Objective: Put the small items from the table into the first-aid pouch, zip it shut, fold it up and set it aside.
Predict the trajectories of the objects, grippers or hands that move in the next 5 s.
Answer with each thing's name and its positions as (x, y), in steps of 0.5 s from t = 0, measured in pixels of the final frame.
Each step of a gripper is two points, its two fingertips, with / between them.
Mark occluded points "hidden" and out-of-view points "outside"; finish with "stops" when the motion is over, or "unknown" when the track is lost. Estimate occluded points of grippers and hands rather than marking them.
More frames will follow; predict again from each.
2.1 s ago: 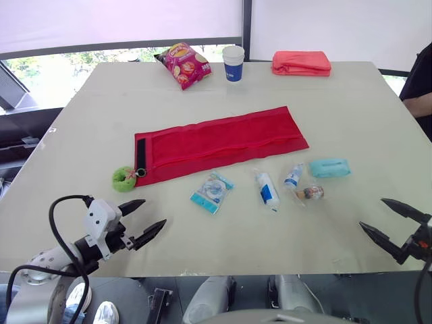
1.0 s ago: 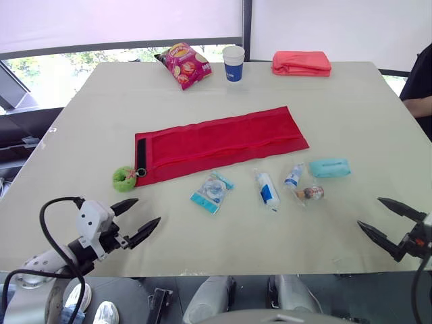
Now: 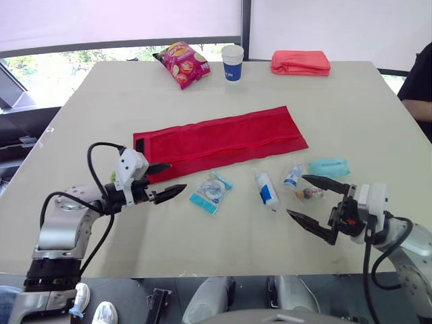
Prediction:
red first-aid pouch: (218, 145) (216, 144) (215, 143) (215, 143) (215, 142) (214, 141) stops
blue and clear plastic packet: (213, 192) (211, 193) (214, 183) (223, 160) (232, 136) (244, 125) (257, 123) (274, 140) (291, 157) (297, 163) (299, 163)
large white gauze roll: (267, 190) (266, 190) (264, 189) (264, 188) (263, 187) stops
small white and blue bandage roll: (294, 177) (292, 176) (291, 176) hidden hidden hidden hidden hidden (285, 173) stops
wrapped tan bandage roll: (310, 193) (308, 193) (307, 192) (305, 191) (304, 189) stops
teal soft pack: (329, 168) (327, 167) (326, 166) (325, 166) (325, 165) (324, 164) stops
left gripper: (172, 165)/(188, 185) (191, 168)/(207, 182) (207, 163)/(221, 173) (217, 146)/(226, 153) (228, 129)/(232, 133) (239, 121)/(240, 124) (250, 118)/(251, 122) (208, 129)/(217, 143) (166, 140)/(182, 164) (140, 142)/(159, 165) (144, 139)/(163, 164)
right gripper: (286, 209)/(301, 176) (285, 208)/(300, 174) (278, 198)/(295, 167) (264, 172)/(283, 151) (249, 147)/(272, 136) (246, 132)/(263, 127) (251, 124)/(256, 124) (271, 142)/(275, 141) (290, 160)/(293, 158) (297, 168)/(300, 166) (299, 167)/(301, 165)

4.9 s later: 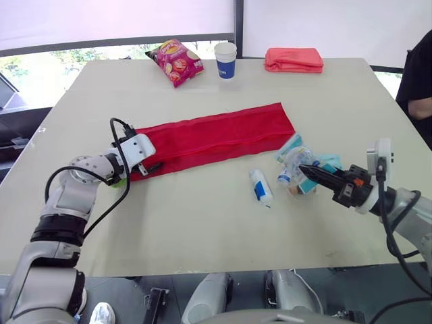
red first-aid pouch: (211, 141) (211, 141) (209, 142) (213, 142) (213, 142) (213, 142) (229, 144) (250, 146) (250, 147) (249, 146) (246, 147)
blue and clear plastic packet: (298, 163) (300, 163) (300, 164) (300, 164) (300, 162) (298, 162) (278, 169) (252, 180) (232, 180) (230, 182) (226, 177)
teal soft pack: (321, 163) (321, 163) (319, 162) (321, 163) (321, 162) (321, 162) (321, 162) (321, 162) (319, 162) (315, 161) (312, 160)
left gripper: (144, 139)/(163, 164) (140, 137)/(159, 163) (138, 138)/(157, 165) (142, 140)/(158, 163) (146, 145)/(159, 161) (154, 157)/(159, 162) (179, 165)/(182, 168) (209, 172)/(211, 175) (212, 173)/(213, 176) (215, 173)/(216, 176) (217, 174)/(218, 177)
right gripper: (298, 167)/(301, 165) (300, 167)/(302, 165) (300, 167)/(302, 165) (300, 166)/(302, 165) (300, 165)/(302, 163) (298, 164)/(301, 163) (276, 172)/(278, 170) (249, 182)/(251, 180) (229, 181)/(231, 178) (225, 181)/(227, 178) (223, 178)/(225, 175)

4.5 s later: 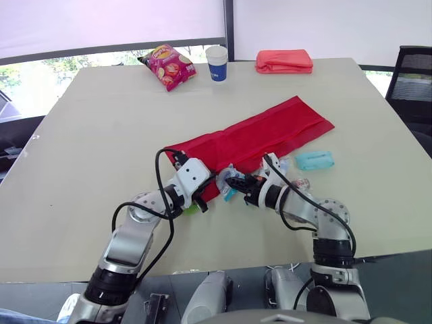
red first-aid pouch: (249, 146) (246, 147) (243, 147) (241, 145) (240, 139) (238, 137) (237, 139) stops
blue and clear plastic packet: (230, 182) (226, 177) (222, 173) (217, 167) (212, 159) (210, 157) (210, 159) (209, 162) (208, 164) (204, 164) (200, 165)
large white gauze roll: (257, 187) (254, 186) (252, 185) (251, 182) (253, 179) stops
left gripper: (215, 173)/(216, 176) (217, 174)/(218, 177) (219, 175)/(221, 177) (220, 172)/(221, 175) (217, 166)/(218, 169) (214, 166)/(216, 169) (213, 169)/(215, 172) (211, 172)/(213, 174) (209, 173)/(210, 176) (205, 172)/(206, 175) (200, 171)/(202, 174)
right gripper: (225, 181)/(227, 178) (223, 178)/(225, 175) (220, 174)/(222, 171) (216, 168)/(218, 165) (211, 160)/(213, 157) (209, 159)/(211, 154) (211, 163)/(213, 156) (218, 165)/(220, 161) (223, 168)/(225, 165) (218, 171)/(220, 168) (214, 174)/(216, 172)

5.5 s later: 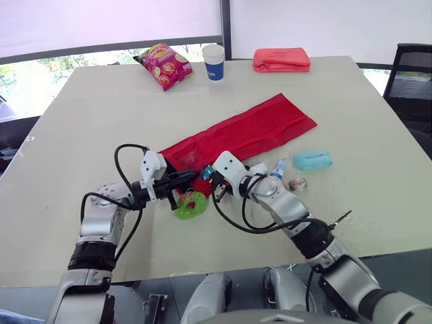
red first-aid pouch: (234, 141) (223, 142) (221, 142) (210, 147) (201, 148) (201, 147) (201, 147) (202, 145) (205, 146) (211, 160) (213, 164)
blue and clear plastic packet: (196, 165) (186, 164) (183, 167) (164, 169) (146, 161) hidden hidden hidden hidden hidden hidden
large white gauze roll: (251, 176) hidden hidden (247, 176) (249, 176) (251, 176) (252, 176) (253, 176) (254, 178) (253, 190) (254, 197)
small white and blue bandage roll: (279, 169) (277, 169) (277, 169) (276, 169) (277, 169) (279, 169) (281, 169) (282, 170) (282, 175) (280, 197) (282, 205)
wrapped tan bandage roll: (296, 185) (294, 184) (294, 184) hidden (293, 184) (295, 185) (296, 185) (297, 185) (299, 186) (301, 190) (306, 197)
left gripper: (196, 171)/(198, 174) (198, 176)/(200, 179) (196, 178)/(198, 180) (165, 175)/(168, 181) (150, 157)/(158, 171) (179, 148)/(186, 168) (208, 140)/(215, 165) (218, 148)/(222, 163) (221, 162)/(222, 166) (216, 181)/(218, 185) (217, 181)/(219, 187)
right gripper: (207, 176)/(209, 173) (197, 172)/(199, 169) (200, 173)/(202, 170) (244, 169)/(252, 155) (289, 185)/(307, 155) (302, 183)/(323, 153) (315, 181)/(338, 152) (317, 179)/(341, 149) (317, 180)/(340, 149) (316, 189)/(337, 157) (318, 196)/(337, 163)

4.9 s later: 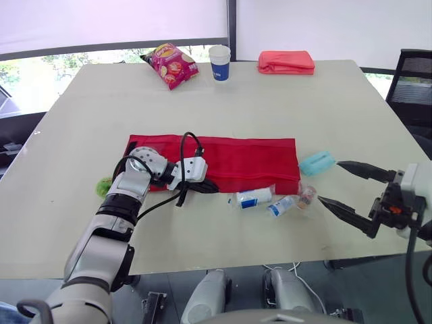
red first-aid pouch: (213, 165) (213, 163) (213, 162) (213, 162) (213, 162) (215, 162) (219, 161) (222, 161) stops
left gripper: (218, 187)/(219, 190) (215, 158)/(217, 176) (212, 145)/(213, 172) (205, 151)/(206, 179) (198, 155)/(200, 174) (199, 155)/(201, 167) (203, 155)/(205, 162) (207, 154)/(209, 156) stops
right gripper: (317, 196)/(336, 163) (321, 196)/(340, 163) (323, 195)/(343, 162) (322, 195)/(343, 162) (320, 195)/(341, 162) (317, 198)/(335, 163) (314, 203)/(327, 165) (311, 207)/(320, 167) (282, 208)/(285, 174) (262, 204)/(263, 182) (257, 193)/(259, 185)

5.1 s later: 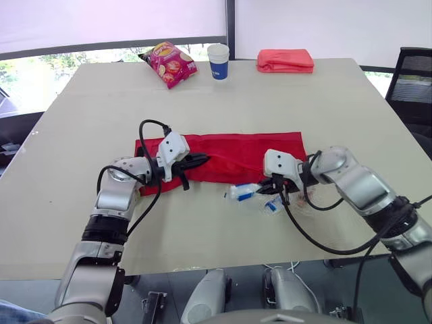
large white gauze roll: (248, 191) (240, 178) (229, 165) (241, 160) (219, 156) (220, 161) (221, 163) (221, 164) (214, 159) stops
wrapped tan bandage roll: (304, 196) (304, 196) (300, 194) (298, 194) hidden hidden (295, 194) (295, 194) hidden hidden (301, 194)
teal soft pack: hidden (329, 161) (330, 157) (332, 153) (332, 152) (332, 152) (331, 151) (331, 151) (331, 151) (331, 151) (335, 154)
left gripper: (209, 156)/(211, 158) (214, 155)/(215, 158) (218, 157)/(219, 159) (225, 163)/(226, 166) (221, 164)/(223, 167) (221, 164)/(223, 167) (221, 166)/(222, 169) stops
right gripper: (256, 192)/(258, 184) (250, 184)/(254, 179) (233, 171)/(236, 166) (245, 167)/(246, 162) (222, 167)/(226, 159) (219, 172)/(230, 155) (230, 173)/(236, 163) (236, 175)/(237, 172) (223, 169)/(225, 167) (220, 169)/(222, 166) (277, 164)/(280, 160)

